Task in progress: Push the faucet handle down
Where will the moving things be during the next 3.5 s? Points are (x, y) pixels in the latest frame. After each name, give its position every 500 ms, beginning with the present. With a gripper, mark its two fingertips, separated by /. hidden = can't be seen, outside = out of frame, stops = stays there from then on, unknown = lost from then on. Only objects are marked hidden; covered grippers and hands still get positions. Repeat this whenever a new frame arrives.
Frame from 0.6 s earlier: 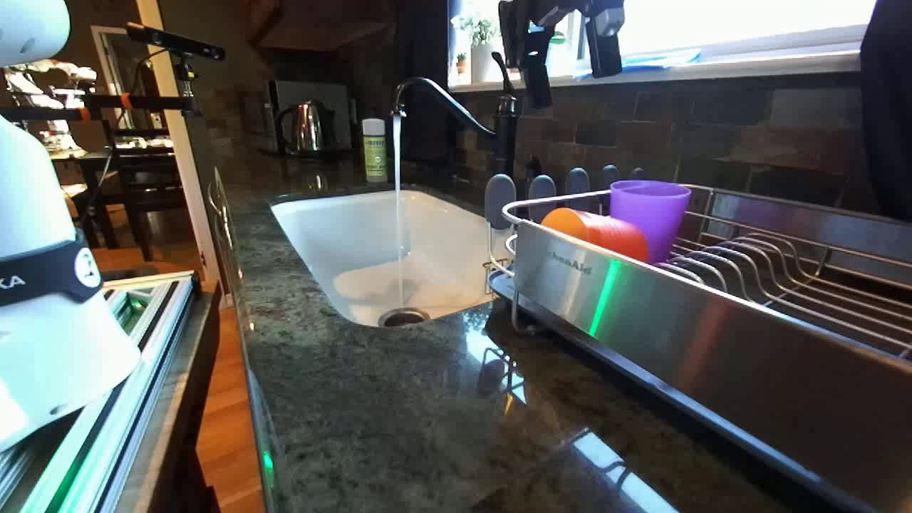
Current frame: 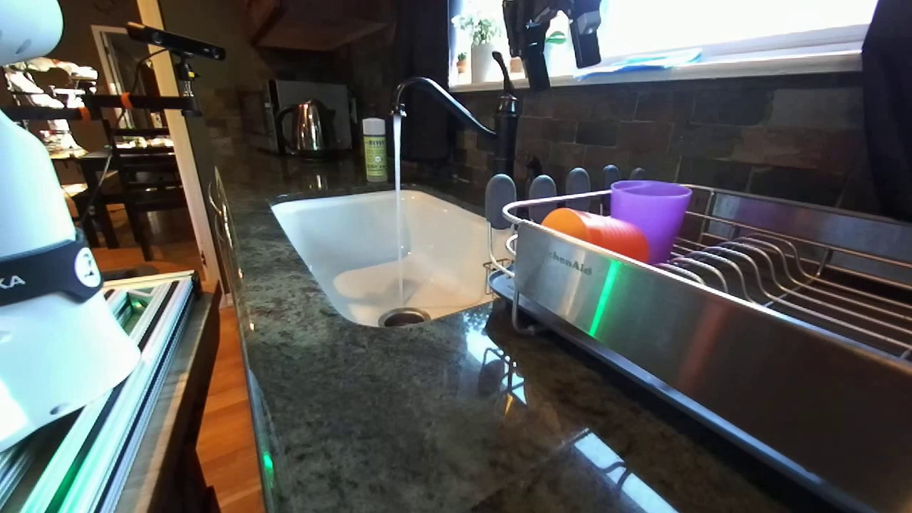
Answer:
black robot gripper: (540, 88)/(589, 66) (527, 74)/(556, 62) (515, 60)/(523, 58) (512, 58)/(518, 57) (509, 59)/(515, 58) (500, 62)/(507, 61) (492, 65)/(499, 64) (486, 67)/(493, 66)

